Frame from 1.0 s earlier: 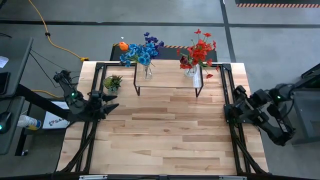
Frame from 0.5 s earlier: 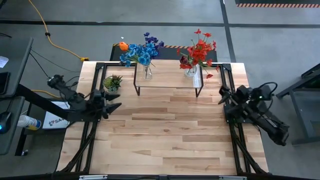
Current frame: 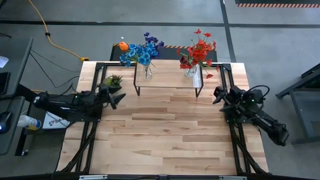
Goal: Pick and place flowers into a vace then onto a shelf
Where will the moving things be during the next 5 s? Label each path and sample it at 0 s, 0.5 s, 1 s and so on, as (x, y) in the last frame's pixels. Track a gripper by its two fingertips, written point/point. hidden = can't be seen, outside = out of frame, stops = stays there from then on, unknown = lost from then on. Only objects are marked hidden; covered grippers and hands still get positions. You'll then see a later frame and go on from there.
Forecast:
robot's right gripper: (220, 110)/(213, 103) (213, 106)/(209, 98) (205, 98)/(204, 91) (202, 98)/(201, 92) (200, 100)/(201, 93) (200, 101)/(201, 93) (201, 105)/(200, 98) stops

